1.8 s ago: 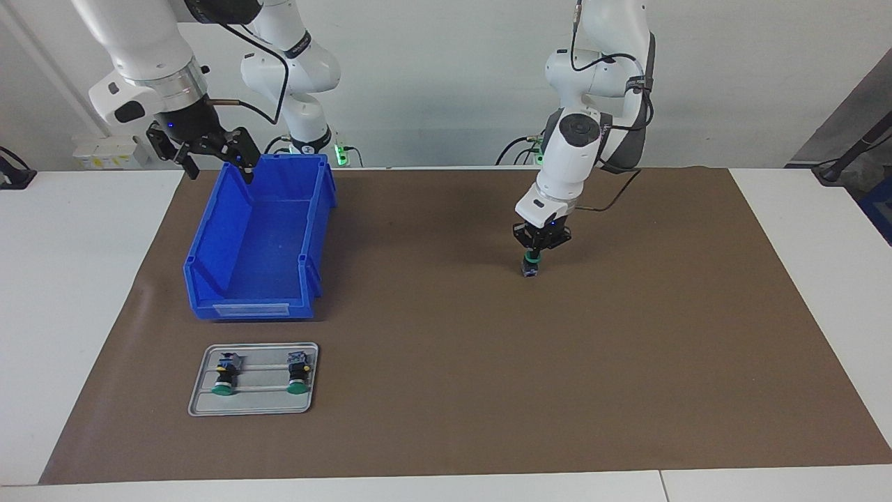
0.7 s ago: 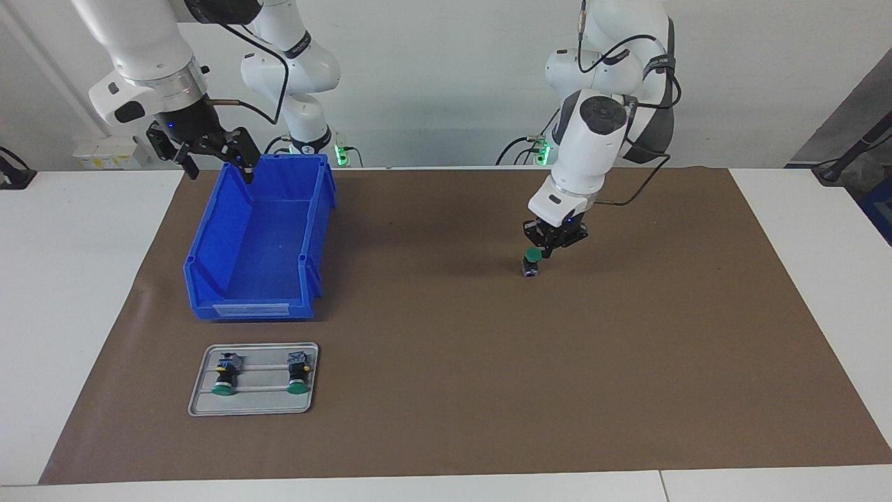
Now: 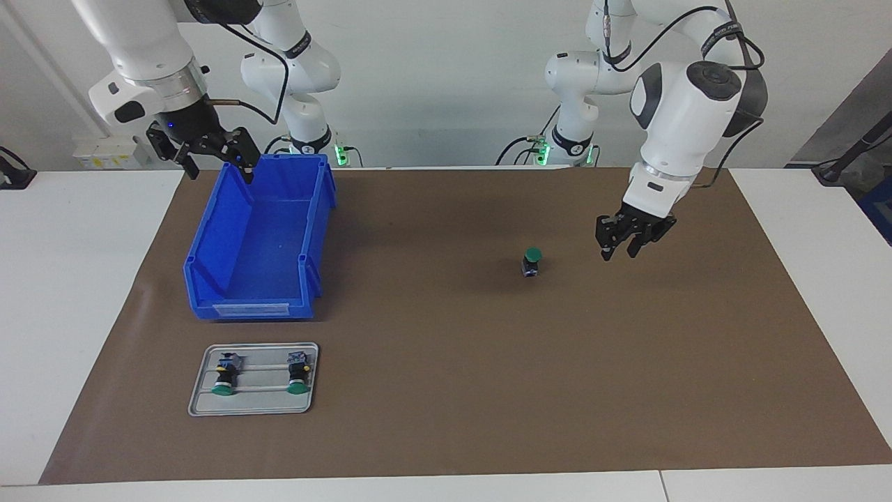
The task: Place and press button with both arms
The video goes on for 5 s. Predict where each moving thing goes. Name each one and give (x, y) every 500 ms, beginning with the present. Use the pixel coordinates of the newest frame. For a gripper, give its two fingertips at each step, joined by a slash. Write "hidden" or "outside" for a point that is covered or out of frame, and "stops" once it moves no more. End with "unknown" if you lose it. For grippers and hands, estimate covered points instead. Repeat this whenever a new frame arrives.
robot's left gripper: (605, 258)/(626, 255) (636, 231)/(677, 227) (640, 207)/(684, 203) (643, 199)/(688, 195) (650, 198)/(696, 194) stops
robot's right gripper: (197, 175)/(248, 180) (197, 175)/(248, 180) (197, 176)/(248, 180) (267, 185)/(315, 188) (359, 197)/(404, 198) (444, 219)/(486, 222) (480, 240)/(520, 240) (511, 254)/(547, 252) (517, 262)/(552, 259) (516, 265)/(545, 262) (527, 266)/(540, 264)

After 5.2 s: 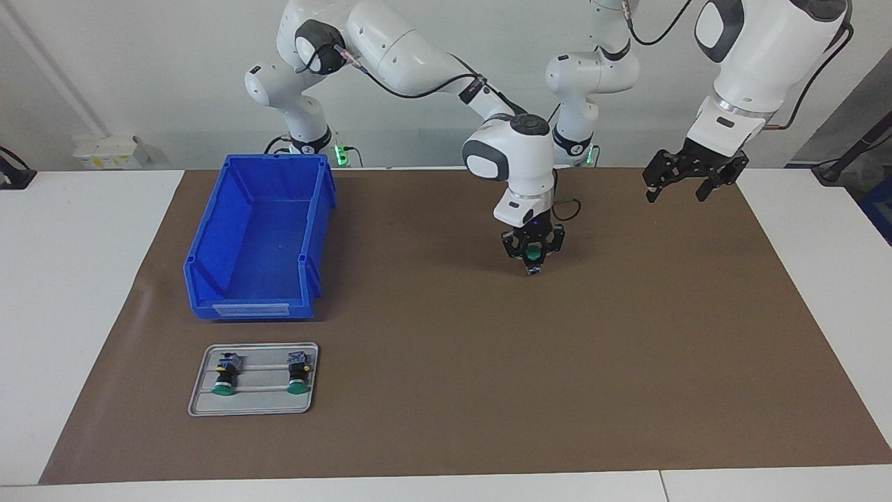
green push button: (534, 261) (498, 247) (409, 234) (345, 227) (290, 236) (269, 261) (255, 287) stops
robot's right gripper: (527, 265)/(541, 264) (492, 251)/(508, 251) (402, 237)/(417, 239) (333, 226)/(348, 230) (287, 237)/(303, 240) (253, 260)/(269, 262) (250, 292)/(265, 294) (253, 292)/(267, 293) (245, 289)/(276, 291) (236, 280)/(275, 283) (216, 239)/(260, 244)

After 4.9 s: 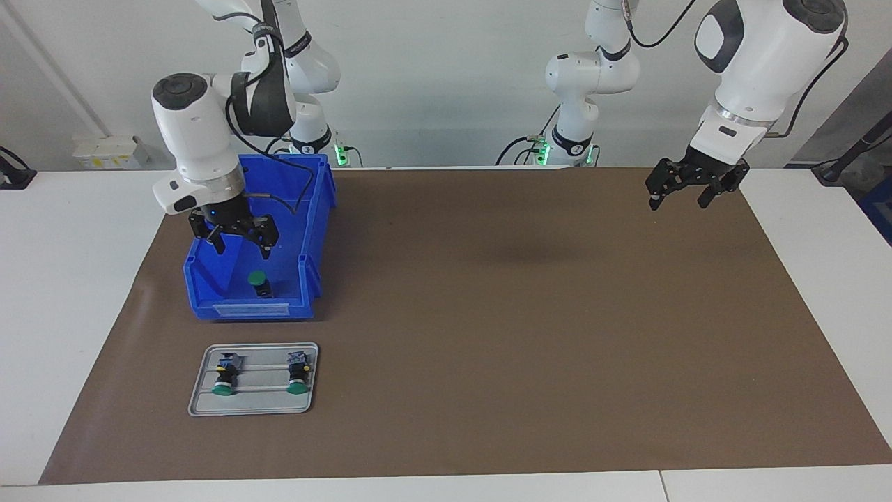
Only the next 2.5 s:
robot's right gripper: (224, 251)/(266, 256) (205, 213)/(251, 218) (188, 183)/(238, 188) (188, 178)/(239, 183) (191, 180)/(242, 184) (195, 181)/(245, 185)

